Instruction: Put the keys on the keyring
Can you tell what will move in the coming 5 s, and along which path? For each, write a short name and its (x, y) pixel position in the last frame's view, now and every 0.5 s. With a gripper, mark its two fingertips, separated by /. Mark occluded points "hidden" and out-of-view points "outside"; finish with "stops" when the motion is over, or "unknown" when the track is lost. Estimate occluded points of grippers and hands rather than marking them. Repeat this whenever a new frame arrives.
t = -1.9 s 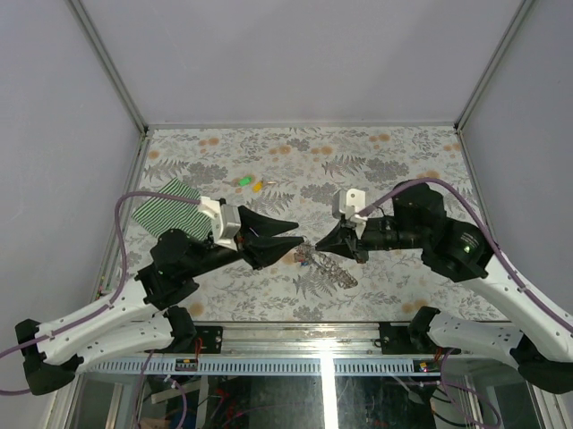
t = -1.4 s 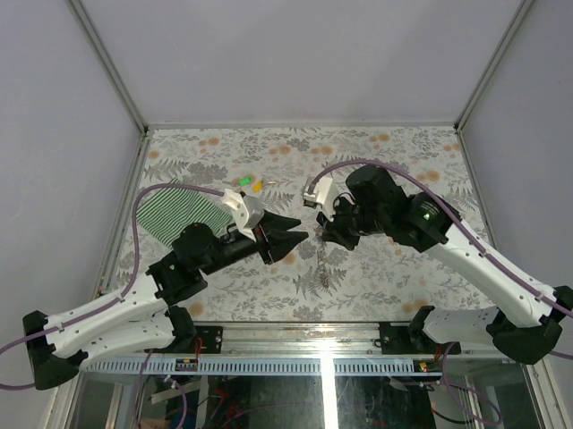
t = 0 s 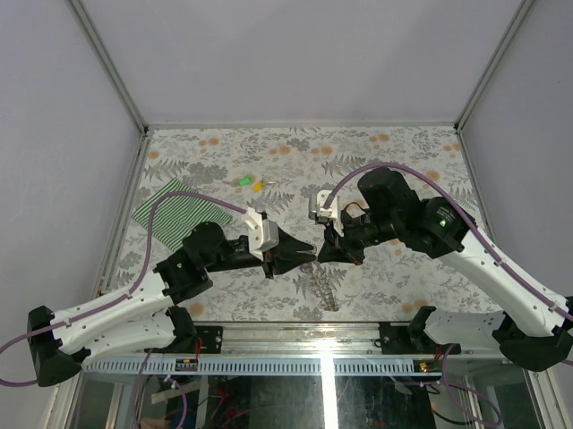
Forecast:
large metal keyring with small rings: (321, 282) (322, 283) (317, 282) (315, 281) (321, 279) (315, 280) (302, 254) (303, 243) (304, 246) (300, 252) (302, 254)
key with blue tag: (305, 268) (297, 276) (314, 269) (326, 264) hidden (290, 275) hidden (297, 231) (292, 235) (301, 236) (303, 236)
robot's left gripper: (316, 251)/(317, 258) (316, 251)/(318, 260) (318, 255)/(319, 260) (319, 259)/(320, 261) (320, 260)/(320, 260) (309, 255)/(309, 255) (295, 215)/(295, 215) (302, 223)/(302, 224) (299, 221)/(299, 221) (300, 228)/(300, 228) (300, 228)/(300, 228)
robot's right gripper: (318, 259)/(318, 259) (318, 258)/(318, 258) (318, 257)/(318, 257) (318, 258)/(318, 258) (318, 258)/(318, 258) (317, 243)/(319, 231) (315, 214)/(322, 203) (327, 199)/(334, 192) (321, 217)/(323, 209) (317, 230)/(318, 219) (311, 238)/(311, 229)

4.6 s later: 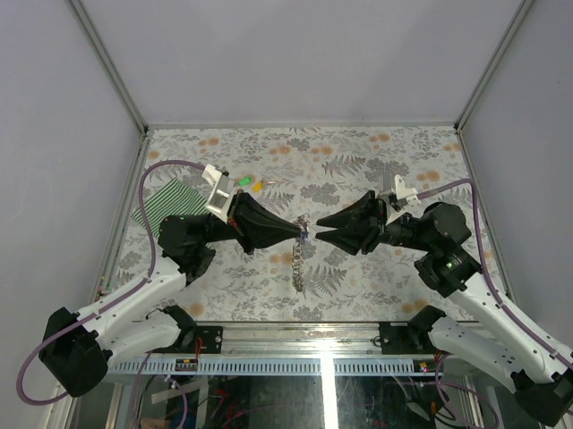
large metal keyring with small rings: (299, 254) (302, 255) (302, 256) (300, 256) (298, 256) (299, 256) (300, 255) (310, 252) (319, 254) (324, 257) (323, 259)
key with blue tag: (304, 236) (303, 237) (303, 240) (303, 244) (302, 245) (302, 243) (301, 241) (305, 241) (308, 246) (309, 249) (313, 249)
robot's left gripper: (300, 228)/(300, 228) (300, 228)/(300, 228) (300, 228)/(300, 228) (300, 229)/(300, 229) (299, 229)/(299, 229) (299, 230)/(299, 230) (300, 228)/(300, 228) (298, 222)/(297, 228) (305, 220)/(306, 228) (314, 228)/(315, 236) (317, 232)/(317, 239)
robot's right gripper: (317, 233)/(317, 222) (309, 237)/(309, 228) (304, 237)/(304, 230) (302, 234)/(302, 231) (301, 233)/(301, 231) (301, 232)/(302, 227) (302, 230)/(302, 230) (312, 230)/(312, 230) (317, 231)/(317, 231) (320, 234)/(320, 234) (321, 238)/(321, 238)

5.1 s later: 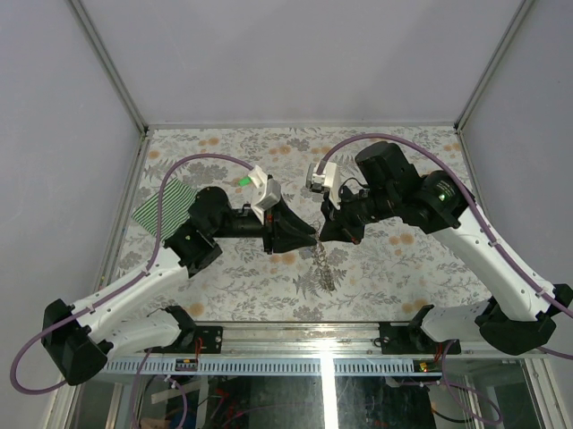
large metal keyring with small rings: (322, 259) (318, 262) (313, 262) (310, 254) (312, 253) (315, 254) (312, 257) (309, 260) (311, 259) (318, 263) (315, 265)
key with blue tag: (313, 249) (309, 251) (309, 249) (311, 236) (317, 240) (323, 245) (315, 246) (308, 247) (304, 248) (311, 250) (322, 248)
robot's left gripper: (317, 232)/(318, 239) (320, 238)/(320, 238) (316, 237)/(316, 237) (310, 228)/(310, 228) (310, 226)/(310, 226) (311, 228)/(311, 228) (312, 232)/(312, 232) (313, 235)/(313, 235) (312, 229)/(312, 234) (313, 228)/(313, 236) (315, 235)/(315, 243)
robot's right gripper: (321, 238)/(321, 238) (320, 239)/(320, 239) (325, 231)/(328, 220) (319, 238)/(325, 218) (308, 245)/(313, 218) (315, 236)/(316, 228) (314, 233)/(316, 226) (311, 234)/(311, 233) (313, 232)/(313, 232) (318, 236)/(318, 236) (319, 239)/(319, 239)

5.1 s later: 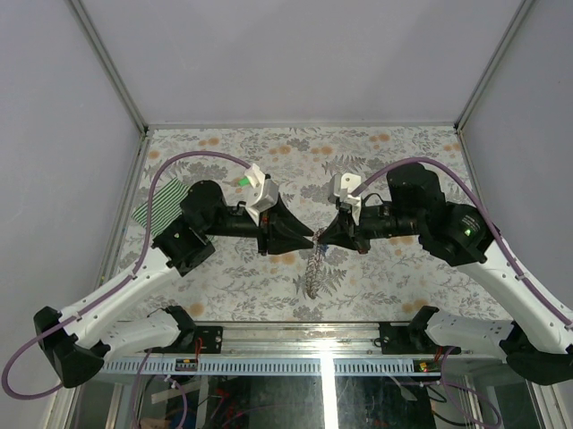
key with blue tag: (324, 248) (319, 251) (311, 251) (313, 247) (312, 247) (311, 247) (313, 249) (317, 251) stops
robot's left gripper: (315, 235)/(315, 243) (316, 238)/(316, 242) (316, 241)/(316, 241) (310, 240)/(310, 240) (306, 233)/(306, 233) (306, 233)/(306, 233) (307, 233)/(307, 233) (307, 229)/(307, 233) (309, 227)/(309, 236) (314, 239)/(313, 248) (317, 240)/(316, 249)
robot's right gripper: (319, 239)/(319, 239) (318, 239)/(318, 239) (317, 238)/(317, 238) (323, 236)/(324, 226) (318, 241)/(319, 230) (312, 241)/(312, 231) (309, 237)/(309, 232) (308, 235)/(308, 235) (315, 242)/(315, 242) (319, 249)/(319, 249) (317, 247)/(317, 247)

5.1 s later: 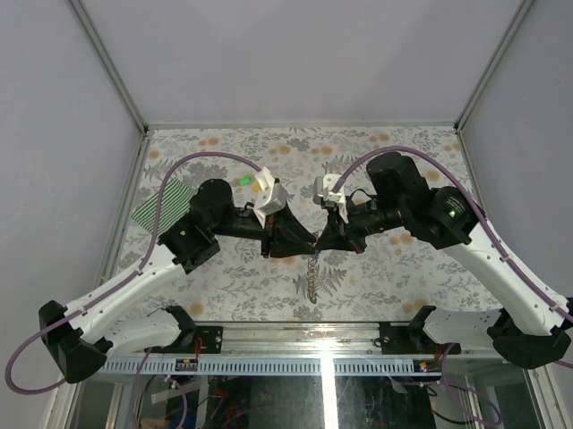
large metal keyring with small rings: (313, 268) (308, 265) (305, 263) (305, 261) (306, 260) (307, 259) (308, 256) (314, 255) (320, 260) (315, 257) (313, 252)
key with blue tag: (316, 255) (313, 251) (310, 248) (310, 248) (311, 247) (311, 247) (313, 244) (324, 243) (338, 252) (329, 247) (318, 240)
robot's left gripper: (317, 243)/(317, 249) (315, 244)/(315, 244) (307, 237)/(307, 237) (307, 235)/(307, 235) (308, 234)/(308, 234) (308, 234)/(308, 234) (308, 231)/(308, 234) (296, 231)/(296, 238) (300, 230)/(300, 237) (300, 223)/(301, 230) (300, 215)/(303, 223)
robot's right gripper: (317, 246)/(317, 246) (317, 246)/(317, 239) (321, 233)/(323, 223) (313, 234)/(314, 225) (310, 237)/(311, 226) (309, 233)/(309, 232) (309, 232)/(309, 232) (321, 231)/(321, 231) (327, 238)/(327, 238) (321, 233)/(321, 233) (318, 230)/(318, 230)

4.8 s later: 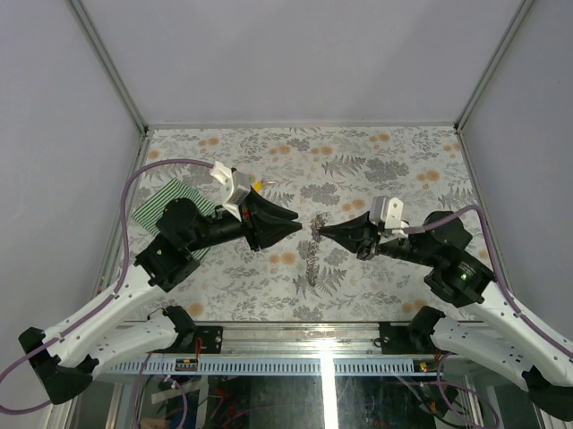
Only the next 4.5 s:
large metal keyring with small rings: (314, 250) (312, 256) (308, 260) (312, 262) stops
key with blue tag: (317, 238) (321, 244) (327, 253) stops
robot's left gripper: (300, 216)/(303, 223) (290, 200)/(296, 206) (262, 189)/(271, 189) (260, 173)/(270, 174) (259, 174)/(267, 175) (257, 177)/(264, 177) (254, 176)/(260, 177) (256, 177)/(260, 178) (258, 178)/(258, 178) (262, 168)/(262, 168)
robot's right gripper: (320, 229)/(320, 229) (316, 234)/(316, 234) (322, 237)/(322, 237) (322, 239)/(322, 239) stops

